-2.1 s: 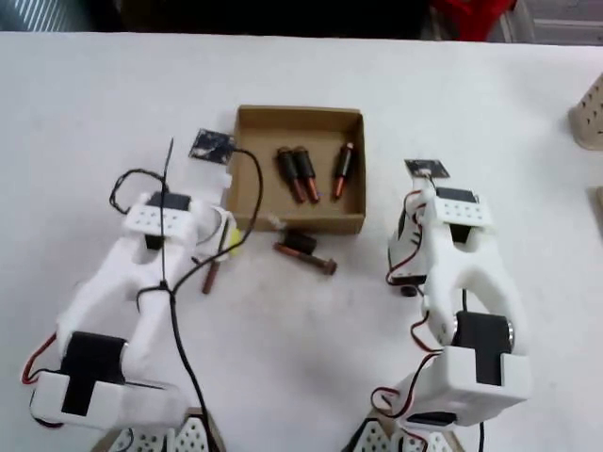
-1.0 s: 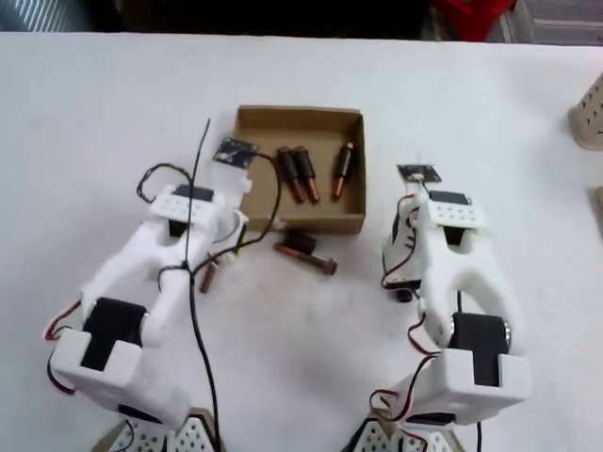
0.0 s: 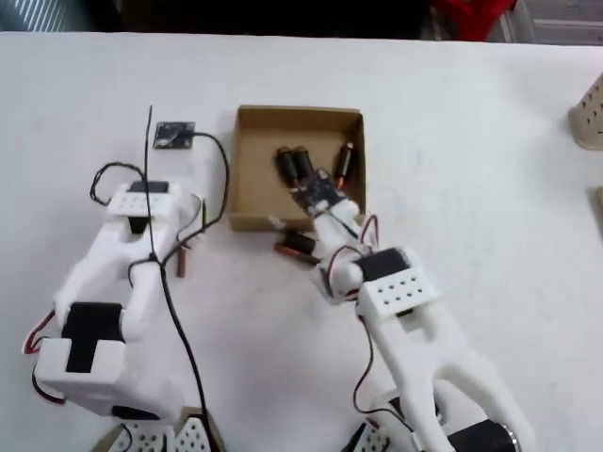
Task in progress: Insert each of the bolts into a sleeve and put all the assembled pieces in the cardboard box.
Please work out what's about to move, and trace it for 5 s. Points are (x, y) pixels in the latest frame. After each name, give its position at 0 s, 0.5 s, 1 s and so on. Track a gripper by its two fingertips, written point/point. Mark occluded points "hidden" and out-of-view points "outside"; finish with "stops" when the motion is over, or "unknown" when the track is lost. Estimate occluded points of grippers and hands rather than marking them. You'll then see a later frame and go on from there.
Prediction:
copper bolt: (182, 244) (179, 238) (179, 236) (174, 232) (168, 228) (163, 224) (166, 197) (168, 169) (190, 171) (216, 179) (234, 203)
black sleeve: hidden (285, 266) (275, 226) (265, 235) (256, 245) (246, 254) (244, 256) (242, 258) (241, 258) (240, 257) hidden
left gripper: (177, 231)/(189, 232) (173, 226)/(186, 226) (173, 224)/(186, 224) (167, 220)/(180, 219) (160, 215)/(174, 215) (154, 211)/(168, 210) (157, 187)/(172, 182) (160, 162)/(177, 153) (181, 164)/(199, 157) (206, 173)/(225, 169) (225, 197)/(243, 193)
right gripper: (333, 293)/(348, 284) (278, 270)/(293, 261) (265, 229)/(285, 221) (255, 239)/(275, 230) (246, 250)/(264, 240) (236, 260)/(254, 249) (234, 262)/(252, 250) stops

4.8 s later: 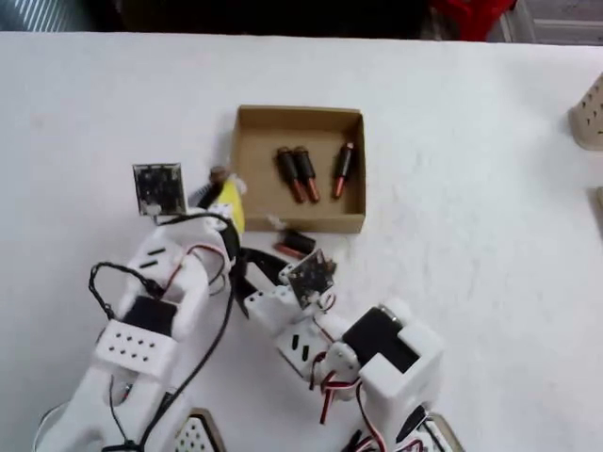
copper bolt: (222, 189) (238, 203) (240, 206) (239, 209) (236, 207) (233, 207) (234, 217) hidden hidden hidden (243, 259)
left gripper: (213, 184)/(232, 180) (229, 197)/(246, 195) (232, 201)/(249, 199) (231, 204)/(248, 202) (227, 200)/(245, 197) (225, 199)/(243, 196) (227, 211)/(244, 208) (221, 216)/(253, 216) (214, 221)/(265, 223) (207, 225)/(277, 230) (168, 227)/(238, 218)

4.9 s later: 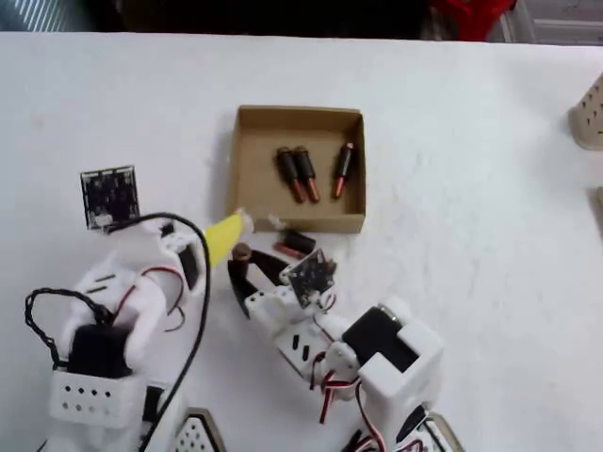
copper bolt: (243, 259) (245, 260) (255, 257) (306, 223) (333, 224) (338, 212) (337, 186) (328, 178) (321, 182) (322, 178) (323, 176)
black sleeve: (242, 258) (244, 259) (255, 256) (306, 222) (333, 223) (338, 209) (339, 186) hidden hidden hidden hidden
left gripper: (170, 224)/(242, 216) (155, 247)/(208, 235) (153, 267)/(180, 262) (156, 276)/(173, 274) stops
right gripper: (232, 263)/(252, 251) (233, 264)/(254, 253) (244, 260)/(264, 250) (295, 225)/(317, 219) (323, 227)/(344, 224) (326, 215)/(349, 210) (325, 188)/(348, 183) (316, 174)/(338, 170) (311, 174)/(331, 171) (312, 171)/(333, 168) (317, 167)/(340, 163)

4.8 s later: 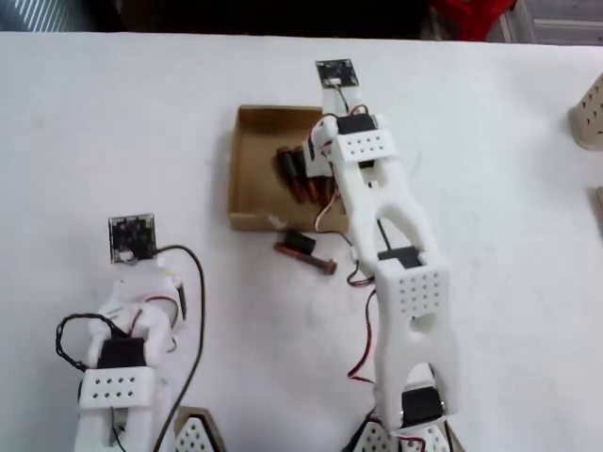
assembled bolt and sleeve: (291, 174) (291, 174) (291, 174) (291, 174) (291, 174) (291, 174) (291, 173) (291, 168) (291, 163) stops
right gripper: (312, 169)/(334, 167) (323, 164)/(347, 159) (333, 168)/(359, 160) (332, 217)/(357, 205) (303, 285)/(324, 267) (293, 282)/(309, 258) (292, 258)/(304, 234) (293, 256)/(303, 230) (295, 253)/(303, 227) (296, 250)/(301, 230) (305, 249)/(311, 232)

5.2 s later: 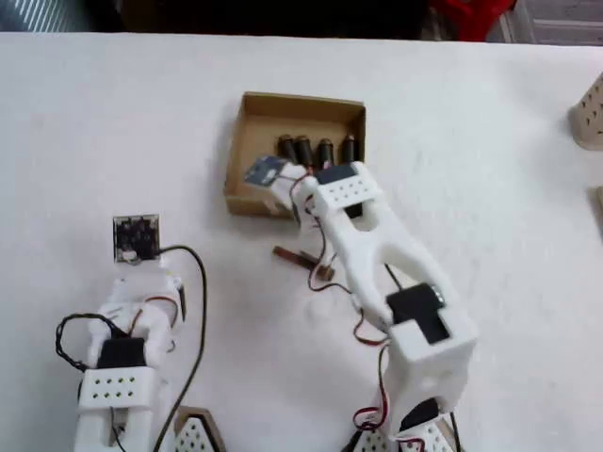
left gripper: (158, 278)/(174, 276) (162, 282)/(178, 282) (166, 287)/(181, 289) (182, 287)/(194, 293) (242, 271)/(247, 287) (282, 267)/(278, 296) (300, 258)/(295, 287) (306, 255)/(301, 283) (308, 258)/(305, 275) (309, 258)/(309, 270) (295, 247)/(300, 258)
right gripper: (310, 249)/(318, 233) (359, 269)/(371, 261) (409, 290)/(423, 288) (449, 308)/(466, 311) (454, 311)/(471, 314) stops

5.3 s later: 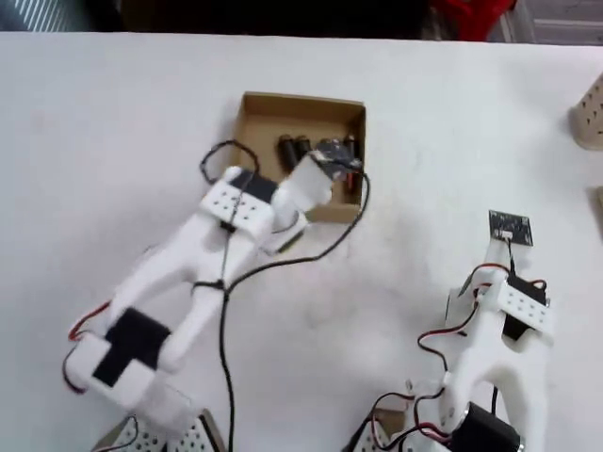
copper bolt: hidden (211, 236) (151, 266) (150, 263) (150, 263) (150, 263) (150, 262) (150, 255) (150, 248) (167, 219) (197, 177)
black sleeve: hidden hidden hidden hidden (318, 256) (297, 225) (258, 208) (256, 215) (254, 221) (251, 227) (246, 231)
left gripper: (272, 232)/(281, 242) (207, 227)/(220, 231) (144, 253)/(158, 253) (143, 250)/(157, 250) (143, 250)/(157, 250) (143, 250)/(157, 250) (143, 250)/(157, 250) (143, 243)/(157, 243) (142, 237)/(157, 237) (159, 210)/(174, 209) (187, 170)/(204, 167)
right gripper: (454, 312)/(471, 315) (446, 308)/(463, 310) (386, 300)/(403, 297) (336, 292)/(353, 286) (310, 261)/(327, 254) (286, 233)/(307, 225) (247, 214)/(269, 206) (245, 220)/(267, 212) (243, 227)/(265, 218) (240, 232)/(261, 222) (236, 236)/(256, 226)

